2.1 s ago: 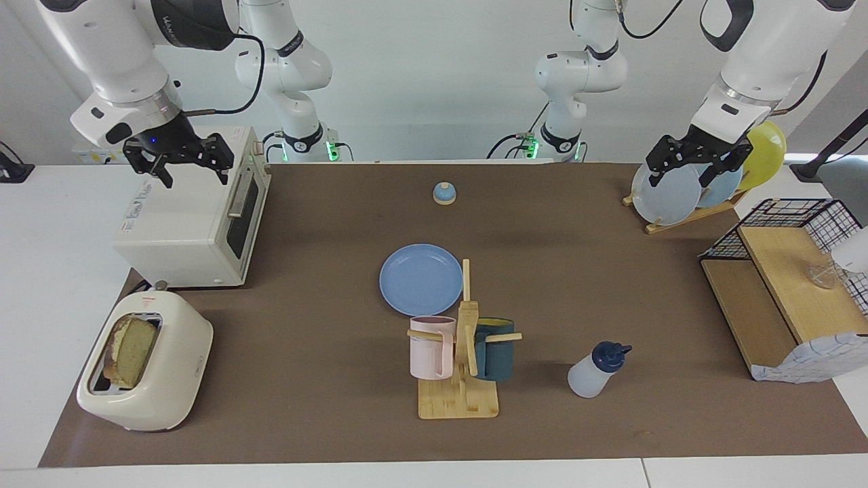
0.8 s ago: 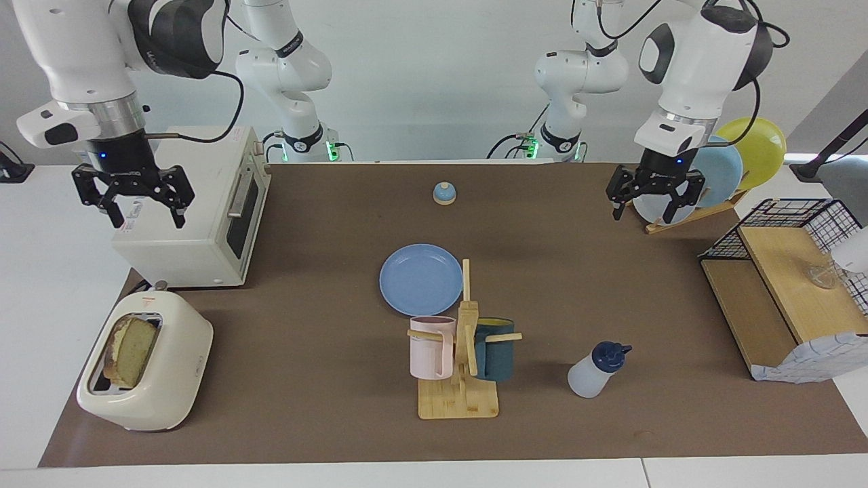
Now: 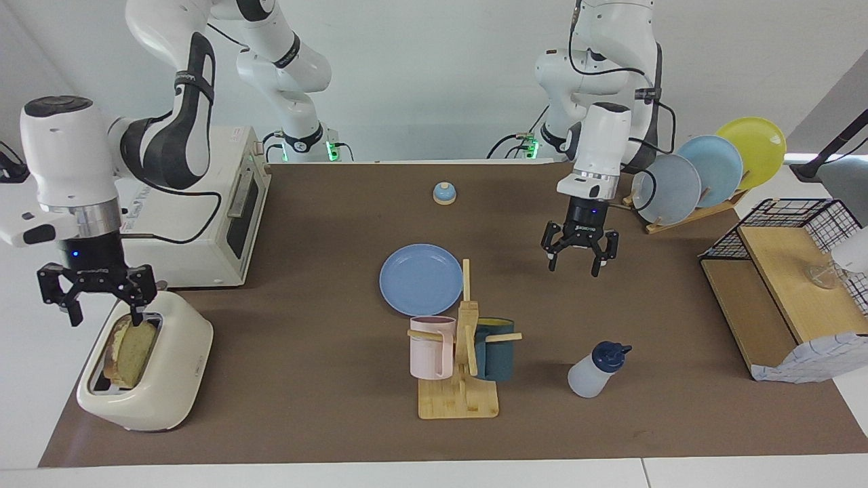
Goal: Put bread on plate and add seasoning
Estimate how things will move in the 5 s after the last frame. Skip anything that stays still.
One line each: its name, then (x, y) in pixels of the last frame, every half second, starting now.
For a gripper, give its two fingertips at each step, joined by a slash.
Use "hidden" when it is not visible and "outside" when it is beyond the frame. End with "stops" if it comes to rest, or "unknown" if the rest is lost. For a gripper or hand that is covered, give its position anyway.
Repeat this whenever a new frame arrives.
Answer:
slice of bread: (130, 355) (130, 355) (132, 352) (130, 301) (208, 235) (316, 232) (396, 256) (420, 272) (416, 276) (412, 277) (404, 285)
robot's left gripper: (555, 270)/(594, 275) (542, 298)/(580, 303) (553, 326)/(591, 325) (555, 347)/(593, 344) (564, 362)/(604, 358) (571, 371)/(611, 366) (571, 375)/(612, 369) (577, 379)/(618, 373) (576, 379)/(616, 373) (585, 382)/(608, 379) (590, 375)/(611, 373)
robot's right gripper: (80, 324)/(136, 324) (94, 341)/(136, 341) (122, 340)/(127, 340) (111, 293)/(116, 293) (188, 205)/(192, 204) (308, 218)/(312, 217) (397, 245)/(400, 244) (415, 263)/(418, 262) (407, 264)/(410, 264) (389, 267)/(407, 262) (348, 273)/(386, 265)

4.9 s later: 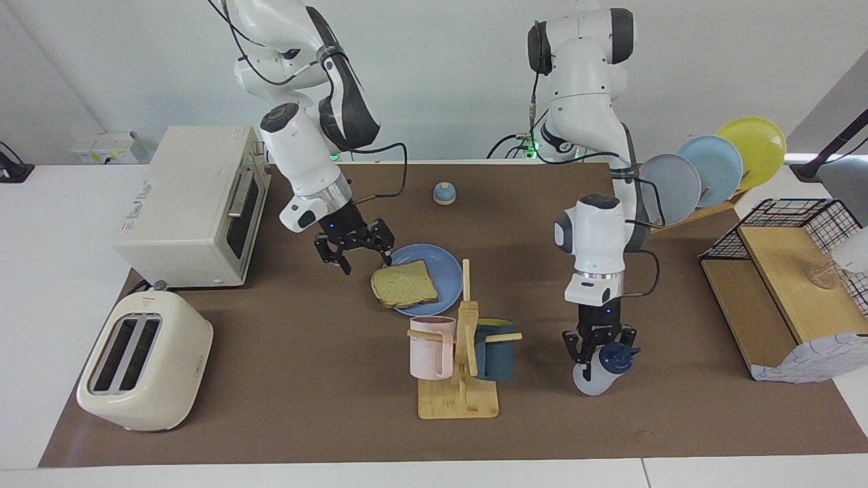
squeeze bottle with blue cap: (602, 369) (594, 299) (557, 230) (523, 190) (505, 179) (501, 177) (502, 176) (502, 176) (503, 177) stops
robot's left gripper: (589, 379)/(611, 377) (581, 306)/(603, 313) (550, 217)/(563, 232) (515, 186)/(520, 202) (506, 178)/(510, 194) (498, 177)/(503, 192) (499, 177)/(504, 192) (499, 177)/(504, 192) (498, 177)/(504, 192) (499, 179)/(505, 193) (505, 181)/(512, 196)
robot's right gripper: (352, 273)/(389, 265) (368, 262)/(406, 251) (380, 211)/(419, 197) (411, 181)/(439, 168) (450, 156)/(475, 145) (465, 157)/(484, 147) (464, 164)/(480, 156) (471, 159)/(483, 153) (473, 159)/(478, 156) (477, 159)/(483, 157) (487, 161)/(492, 158)

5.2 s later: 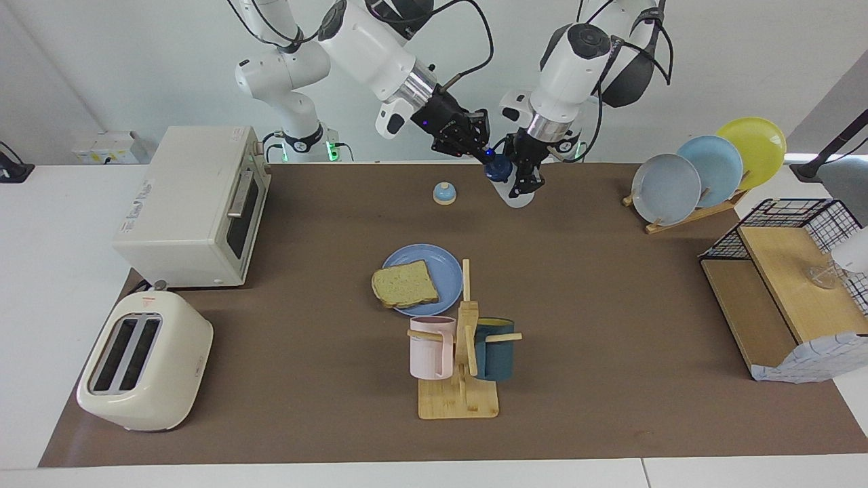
squeeze bottle with blue cap: (510, 182) (511, 182) (507, 180) (504, 179) (510, 188) (507, 204) (486, 215) (475, 219) (476, 222) (479, 234) (478, 248)
robot's left gripper: (505, 181)/(513, 196) (506, 182)/(514, 196) (505, 181)/(512, 195) (498, 178)/(505, 193) (513, 187)/(520, 200) (511, 207)/(519, 219) (493, 213)/(499, 225) (479, 222)/(483, 234) (485, 220)/(490, 231) (488, 234)/(492, 246) (487, 241)/(490, 252)
robot's right gripper: (488, 161)/(493, 159) (490, 162)/(494, 160) (488, 165)/(493, 163) (473, 174)/(486, 167) (439, 187)/(469, 175) (333, 190)/(374, 186) (228, 192)/(278, 192) (222, 197)/(272, 196) (212, 199)/(262, 198) stops

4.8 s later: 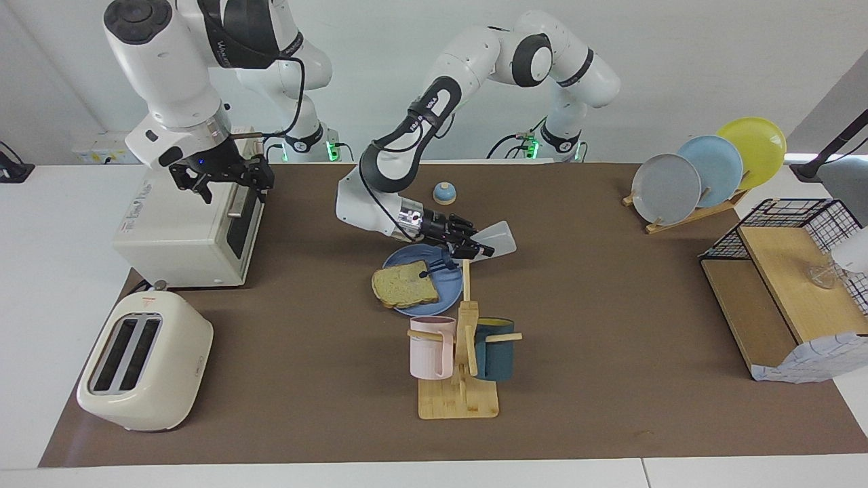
squeeze bottle with blue cap: (480, 245) (475, 252) (478, 266) (468, 266) (466, 265) (478, 272) (468, 264) (511, 253) (564, 267) (594, 294) (595, 322)
robot's left gripper: (489, 242)/(492, 253) (486, 251)/(486, 260) (486, 268)/(484, 278) (482, 266)/(478, 276) (481, 265)/(478, 274) (501, 277)/(499, 288) (474, 263)/(470, 273) (524, 250)/(526, 260) (565, 263)/(580, 274) (587, 296)/(609, 305) (584, 329)/(607, 332)

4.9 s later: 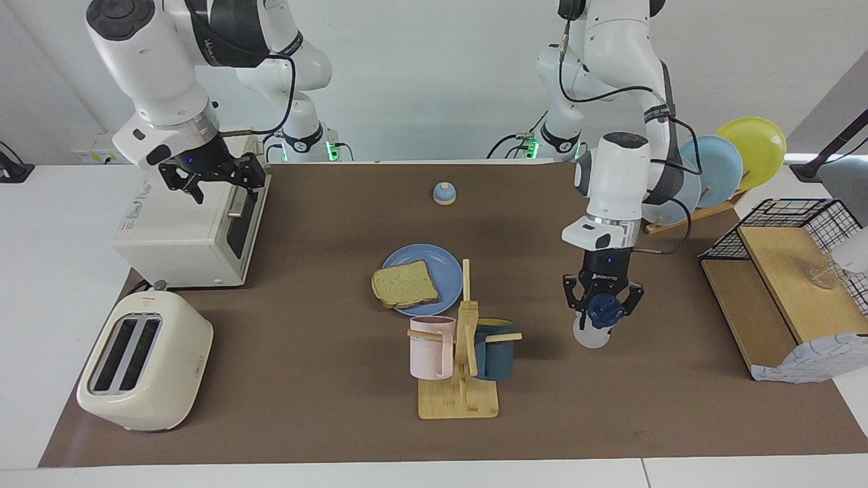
squeeze bottle with blue cap: (597, 320) (585, 335) (576, 348) (572, 352) (569, 352) (565, 352) stops
robot's left gripper: (585, 328)/(608, 331) (575, 343)/(597, 345) (563, 359)/(584, 360) (558, 361)/(578, 362) (552, 359)/(572, 362) (552, 359)/(570, 362) (544, 351)/(584, 358) (544, 332)/(585, 340) (523, 275)/(563, 282) (544, 228)/(588, 233) (622, 194)/(669, 201)
robot's right gripper: (203, 200)/(254, 199) (200, 191)/(251, 190) (189, 190)/(240, 190) stops

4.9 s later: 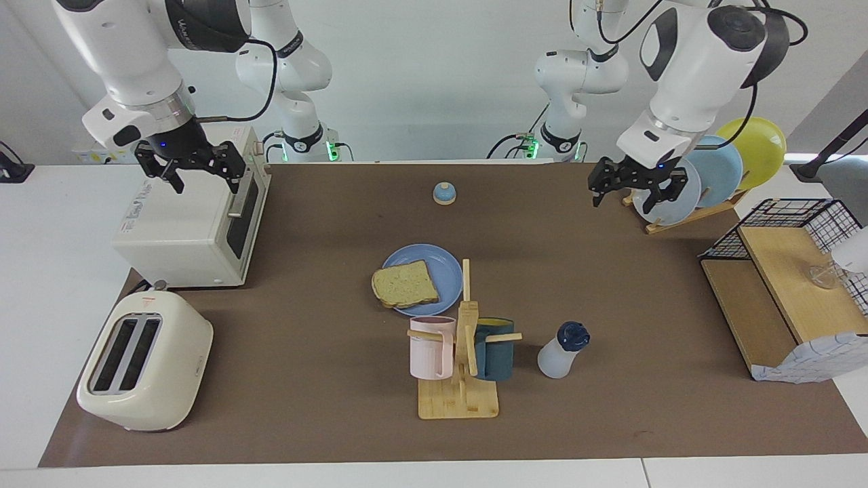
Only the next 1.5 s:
robot's left gripper: (599, 203)/(646, 209) (632, 188)/(679, 194) (638, 190)/(686, 195) (664, 186)/(712, 188)

